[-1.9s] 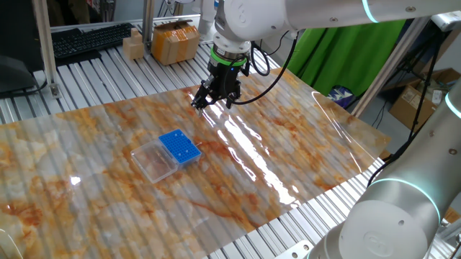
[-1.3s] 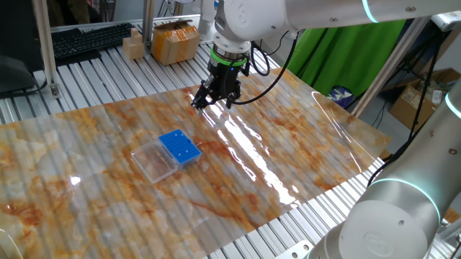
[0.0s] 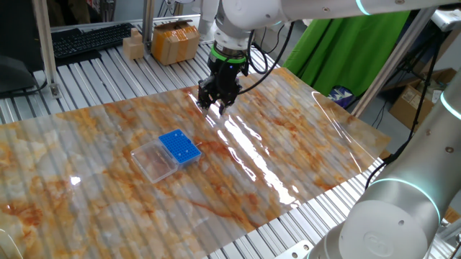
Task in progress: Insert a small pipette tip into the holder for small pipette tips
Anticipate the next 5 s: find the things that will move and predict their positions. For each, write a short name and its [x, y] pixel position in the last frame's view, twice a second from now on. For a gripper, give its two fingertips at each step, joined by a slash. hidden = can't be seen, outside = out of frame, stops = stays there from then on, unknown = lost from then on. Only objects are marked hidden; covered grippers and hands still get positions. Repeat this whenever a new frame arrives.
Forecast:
gripper: [203, 116]/[221, 114] [211, 116]/[213, 116] [212, 116]/[212, 116] [212, 118]/[212, 118] [210, 123]/[210, 123] [207, 130]/[207, 130] [205, 136]/[205, 136] [204, 141]/[204, 141] [204, 145]/[204, 145] stops

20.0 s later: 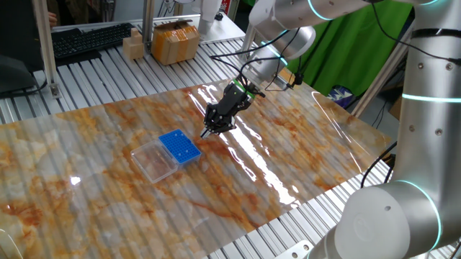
small clear pipette tip: [200, 139] [198, 137] [196, 136] [194, 135] [194, 135] [192, 136] [191, 136] stops
gripper: [202, 139]/[202, 140] [200, 136]/[201, 137] [198, 135]/[199, 135] [197, 134]/[198, 135] [197, 135]/[197, 135] [195, 135]/[195, 136] stops

